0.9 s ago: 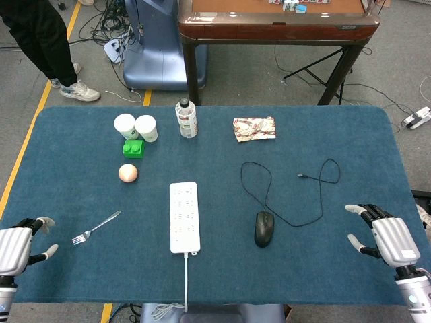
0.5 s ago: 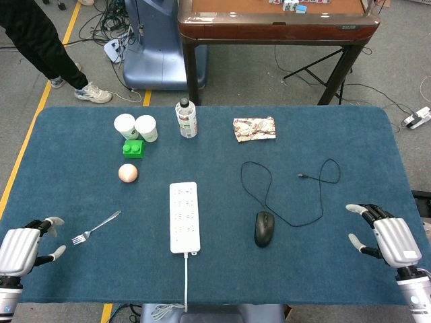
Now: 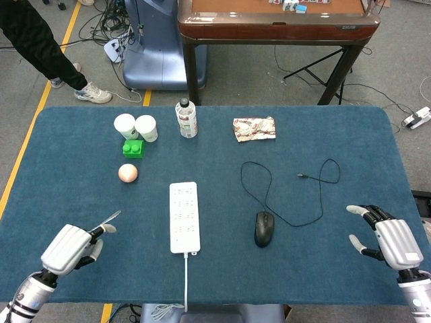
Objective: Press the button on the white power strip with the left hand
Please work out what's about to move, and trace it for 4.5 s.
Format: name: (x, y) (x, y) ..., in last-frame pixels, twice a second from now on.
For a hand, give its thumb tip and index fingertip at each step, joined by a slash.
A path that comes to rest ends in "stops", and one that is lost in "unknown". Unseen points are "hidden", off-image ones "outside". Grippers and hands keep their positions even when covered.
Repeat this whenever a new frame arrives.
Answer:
left robot hand: (101, 241)/(115, 231) (143, 254)/(159, 244) (160, 253)/(176, 241) (166, 252)/(182, 240) (170, 252)/(185, 240) (170, 253)/(185, 241) (169, 252)/(184, 240) (167, 251)/(182, 238) (148, 244)/(163, 229) (109, 232)/(123, 214)
right robot hand: (350, 236)/(347, 208) (362, 236)/(359, 209) (374, 236)/(371, 209) (381, 235)/(378, 207) (386, 232)/(385, 204) (387, 231)/(386, 204) (387, 231)/(386, 203) (386, 231)/(385, 203) (379, 233)/(377, 206) (371, 233)/(368, 207)

